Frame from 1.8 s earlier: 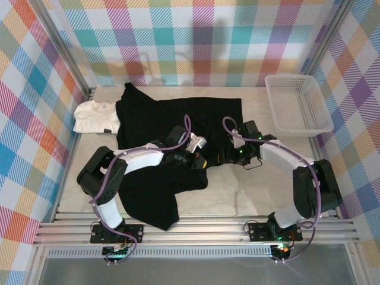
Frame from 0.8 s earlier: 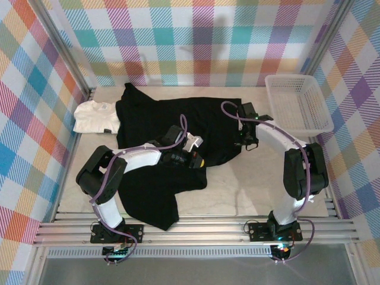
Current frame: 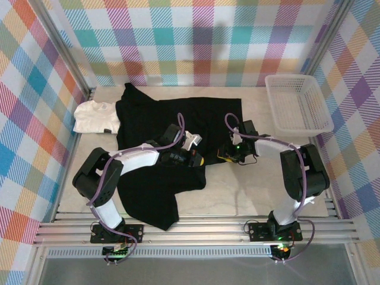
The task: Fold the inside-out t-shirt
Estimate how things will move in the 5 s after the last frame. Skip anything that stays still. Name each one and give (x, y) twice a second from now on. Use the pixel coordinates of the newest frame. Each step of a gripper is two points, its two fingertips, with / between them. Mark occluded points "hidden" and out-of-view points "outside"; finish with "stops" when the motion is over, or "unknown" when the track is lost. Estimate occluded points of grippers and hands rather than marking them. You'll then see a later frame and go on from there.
black t-shirt: (168, 148) (167, 148) (166, 148) (166, 148) (166, 148) (166, 148) (167, 148) (167, 147) (169, 147) (170, 145) (178, 138)
robot's left gripper: (202, 162)/(202, 162) (196, 156)/(196, 156) (187, 157)/(187, 157) (187, 158)/(187, 158) (187, 158)/(188, 158) (188, 158)/(188, 158) (192, 154)/(192, 154) (196, 152)/(201, 151) (175, 149)/(184, 148) (157, 154)/(167, 150) (167, 133)/(177, 129)
robot's right gripper: (219, 155)/(224, 157) (220, 138)/(220, 138) (212, 142)/(213, 142) (217, 147)/(222, 148) (211, 146)/(216, 147) (208, 145)/(209, 145) (219, 143)/(219, 143) (223, 144)/(223, 144) (245, 125)/(245, 125) (251, 124)/(251, 124) (267, 108)/(267, 108)

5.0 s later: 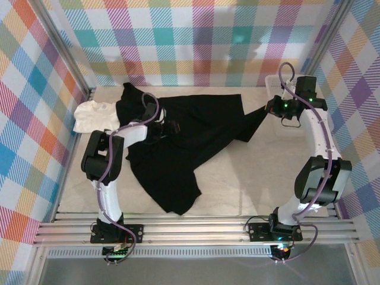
black t-shirt: (178, 138) (177, 136) (176, 136) (176, 136) (178, 131) (187, 115) (191, 122) (185, 124) (146, 106) (155, 141) (186, 153)
robot's left gripper: (167, 133)/(177, 130) (173, 164)/(185, 166) (182, 202)/(190, 212) (182, 203)/(188, 210) (181, 181)/(181, 181) (106, 90)/(106, 90) (79, 46)/(79, 46) (105, 45)/(105, 45) (18, 69)/(18, 69) (19, 34)/(19, 34) (127, 42)/(127, 42)
robot's right gripper: (266, 108)/(266, 108) (259, 119)/(259, 119) (255, 117)/(255, 117) (254, 118)/(254, 118) (256, 115)/(256, 115) (290, 74)/(290, 74) (300, 61)/(300, 61) (283, 62)/(283, 62) (308, 76)/(308, 76) (321, 72)/(321, 72) (264, 64)/(264, 64)

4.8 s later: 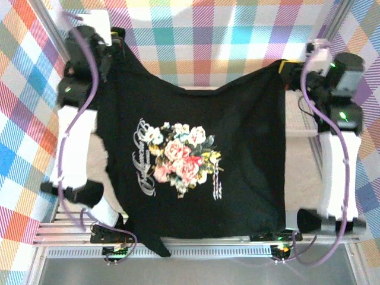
black t-shirt: (186, 155) (184, 151) (182, 147) (180, 143) (178, 140) (179, 137) (181, 134) (183, 130) (183, 130) (191, 122) (191, 123)
robot's left gripper: (109, 34)/(109, 34) (138, 66)/(152, 65) (140, 103)/(154, 99) (143, 133)/(157, 129) (139, 159)/(153, 155) (149, 172)/(163, 168) (162, 192)/(175, 194) (164, 207)/(176, 212) (169, 209)/(171, 210) (153, 149)/(153, 149) (67, 55)/(67, 55)
robot's right gripper: (284, 63)/(284, 63) (247, 77)/(252, 78) (246, 145)/(256, 148) (251, 176)/(261, 181) (251, 164)/(251, 164) (263, 127)/(263, 127) (267, 115)/(267, 115) (265, 115)/(265, 115) (266, 115)/(266, 115) (273, 107)/(273, 107) (311, 68)/(311, 68)

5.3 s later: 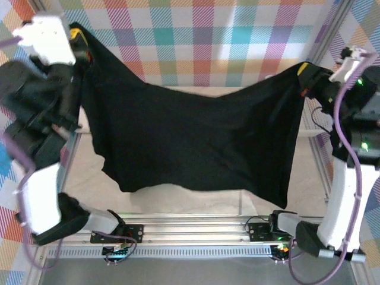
black t-shirt: (186, 129) (164, 116) (152, 115) (175, 152) (192, 146) (187, 148) (184, 149) (185, 148) stops
robot's left gripper: (76, 29)/(76, 29) (111, 46)/(111, 46) (5, 78)/(6, 78) (61, 19)/(61, 19) (140, 58)/(147, 58) (140, 93)/(153, 90) (150, 136)/(161, 131) (148, 151)/(160, 145) (152, 147)/(165, 143) (157, 139)/(171, 135) (160, 142)/(173, 139)
robot's right gripper: (304, 65)/(304, 65) (283, 65)/(283, 65) (318, 84)/(318, 84) (308, 66)/(308, 66) (253, 71)/(257, 73) (229, 105)/(239, 106) (238, 143)/(247, 146) (244, 138)/(253, 141) (250, 135)/(259, 138) (263, 168)/(273, 173) (264, 179)/(268, 181)

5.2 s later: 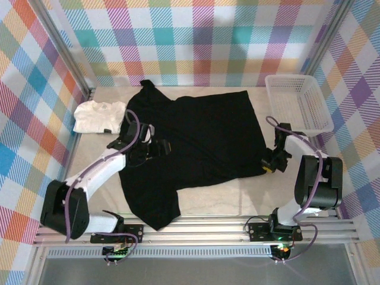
black t-shirt: (185, 145) (183, 144) (181, 143) (181, 142) (181, 142) (181, 142) (182, 140) (183, 136) stops
robot's left gripper: (153, 153)/(167, 149) (139, 198)/(153, 195) (150, 192)/(164, 189) (147, 186)/(162, 183) (139, 145)/(152, 139) (147, 118)/(159, 113) (155, 104)/(166, 100) (158, 96)/(169, 90) (139, 126)/(153, 120) (131, 204)/(142, 198) (134, 213)/(143, 209)
robot's right gripper: (266, 169)/(267, 169) (264, 153)/(264, 153) (264, 146)/(264, 146) (262, 146)/(262, 146) (261, 149)/(261, 149) (261, 149)/(261, 149) (262, 149)/(262, 149) (262, 148)/(262, 148) (259, 145)/(259, 145) stops

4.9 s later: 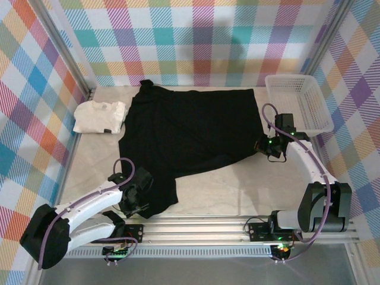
black t-shirt: (182, 135) (182, 135) (182, 135) (188, 129) (187, 123) (188, 122) (188, 121) (188, 121) (191, 127) (195, 133) (195, 134)
robot's left gripper: (134, 213)/(143, 209) (136, 212)/(139, 211) (141, 197)/(141, 197) (126, 160)/(127, 160) (119, 136)/(119, 136) (123, 127)/(123, 127) (127, 116)/(128, 114) (129, 137)/(136, 130) (136, 151)/(144, 145) (132, 166)/(140, 159) (128, 161)/(134, 153)
robot's right gripper: (258, 148)/(258, 148) (258, 148)/(258, 148) (259, 149)/(259, 149) (259, 141)/(260, 141) (258, 132)/(260, 133) (257, 128)/(259, 129) (253, 118)/(258, 120) (246, 132)/(252, 134) (252, 144)/(257, 145) (260, 162)/(264, 163) (173, 154)/(179, 147)

